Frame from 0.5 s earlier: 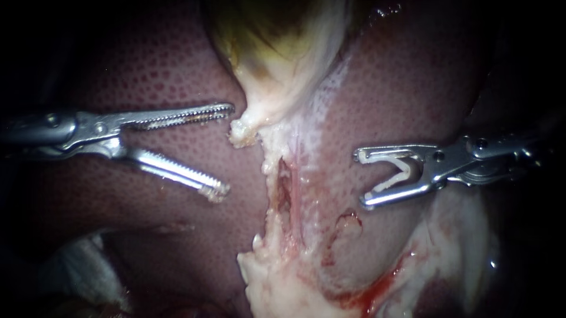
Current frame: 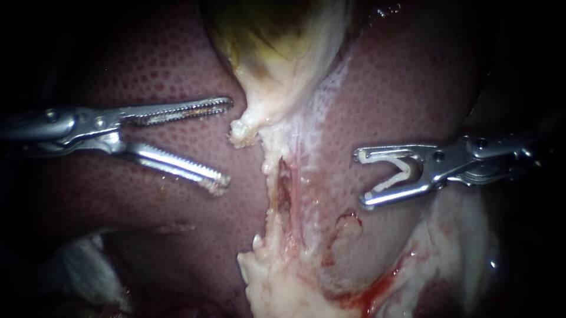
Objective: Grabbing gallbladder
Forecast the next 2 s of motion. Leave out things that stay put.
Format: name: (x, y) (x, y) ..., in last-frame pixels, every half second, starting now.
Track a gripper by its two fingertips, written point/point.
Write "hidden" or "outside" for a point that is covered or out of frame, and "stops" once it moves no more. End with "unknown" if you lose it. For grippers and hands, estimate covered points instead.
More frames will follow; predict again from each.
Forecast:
left gripper: (232, 102)/(228, 184) (250, 111)/(247, 156) (254, 114)/(252, 126) (241, 108)/(239, 121) (210, 88)/(209, 102)

